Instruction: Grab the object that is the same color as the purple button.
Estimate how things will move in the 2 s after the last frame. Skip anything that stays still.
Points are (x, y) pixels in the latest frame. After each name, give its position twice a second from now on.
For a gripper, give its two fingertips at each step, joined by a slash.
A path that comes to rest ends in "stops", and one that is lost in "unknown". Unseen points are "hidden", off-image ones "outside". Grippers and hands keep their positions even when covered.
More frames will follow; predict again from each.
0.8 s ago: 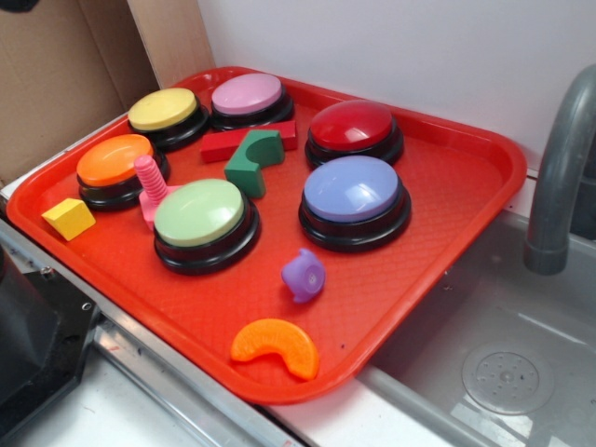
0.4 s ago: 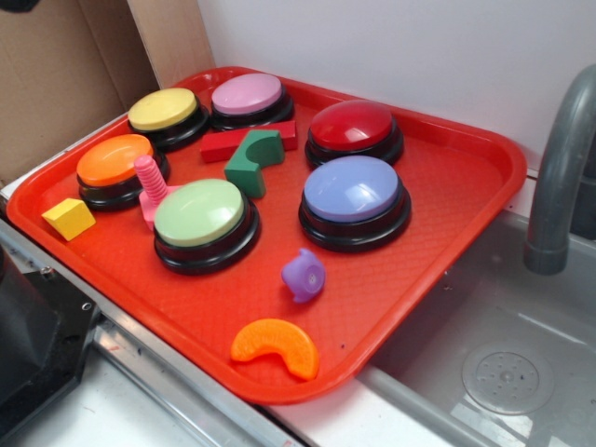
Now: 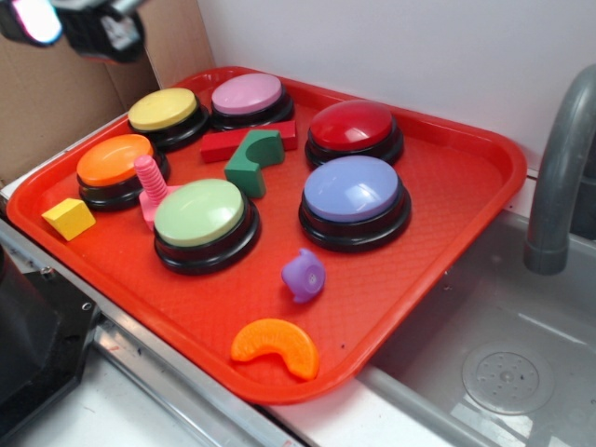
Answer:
robot's right gripper: (59, 44)/(120, 54) (196, 162)/(281, 162) (275, 266)/(365, 267) (275, 284)/(360, 283) (295, 284)/(344, 283)

